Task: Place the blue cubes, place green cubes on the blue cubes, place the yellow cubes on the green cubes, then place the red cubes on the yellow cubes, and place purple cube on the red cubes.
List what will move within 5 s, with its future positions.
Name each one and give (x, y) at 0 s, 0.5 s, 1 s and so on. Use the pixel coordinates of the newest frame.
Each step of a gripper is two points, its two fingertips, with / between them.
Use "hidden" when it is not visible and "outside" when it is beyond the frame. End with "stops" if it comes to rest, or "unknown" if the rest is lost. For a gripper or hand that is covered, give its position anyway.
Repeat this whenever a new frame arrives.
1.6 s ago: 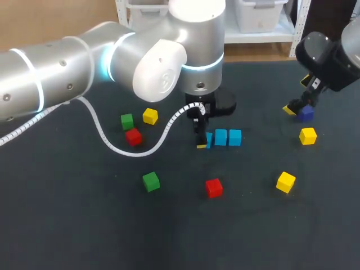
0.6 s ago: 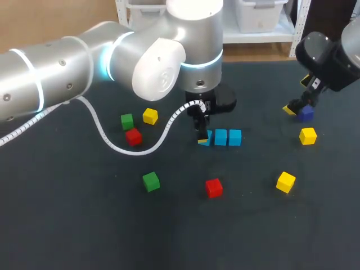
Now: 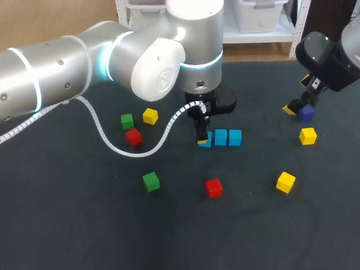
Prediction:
robot's left gripper: (200, 132)/(202, 141) (200, 132)/(201, 142) (200, 131)/(202, 140) (201, 131)/(203, 140) (201, 129)/(203, 144) (200, 123)/(204, 148) (201, 130)/(203, 142) (202, 132)/(203, 141) (201, 130)/(203, 143) stops

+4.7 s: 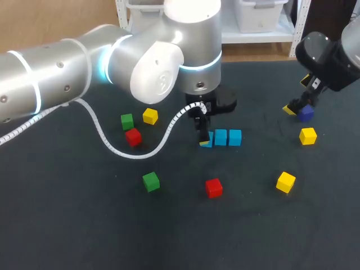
robot's left gripper: (202, 129)/(204, 142) (202, 129)/(204, 141) (202, 129)/(204, 141) (197, 120)/(204, 145) (172, 102)/(188, 123) (137, 92)/(159, 109) (118, 96)/(139, 114) (107, 96)/(123, 118) (114, 103)/(121, 128) (118, 102)/(122, 125) (122, 106)/(125, 128)

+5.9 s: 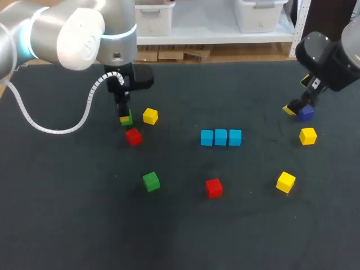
green cube: (126, 118) (135, 105) (151, 109) (168, 118) (182, 123) (191, 127) (198, 127) (202, 128) (206, 128) (209, 128) (210, 126)
robot's left gripper: (123, 112)/(124, 119) (130, 96)/(132, 103) (150, 99)/(151, 108) (166, 109)/(166, 118) (180, 116)/(179, 125) (189, 120)/(188, 129) (199, 119)/(199, 127) (203, 120)/(202, 128) (206, 121)/(206, 130) (208, 120)/(208, 129) (209, 120)/(209, 128)

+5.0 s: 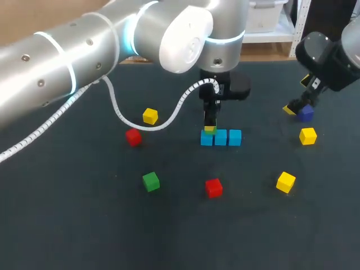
robot's left gripper: (209, 120)/(209, 128) (209, 121)/(210, 129) (209, 121)/(209, 129) (209, 123)/(209, 131) (210, 123)/(210, 131) (210, 118)/(210, 136) (206, 103)/(208, 127) (183, 82)/(192, 106) (153, 78)/(168, 102) (130, 99)/(144, 126) (124, 121)/(135, 150)

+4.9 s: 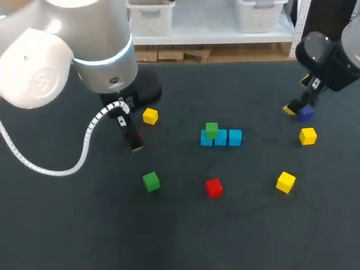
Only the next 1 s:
robot's left gripper: (124, 117)/(136, 146) (126, 131)/(138, 160) (135, 151)/(149, 178)

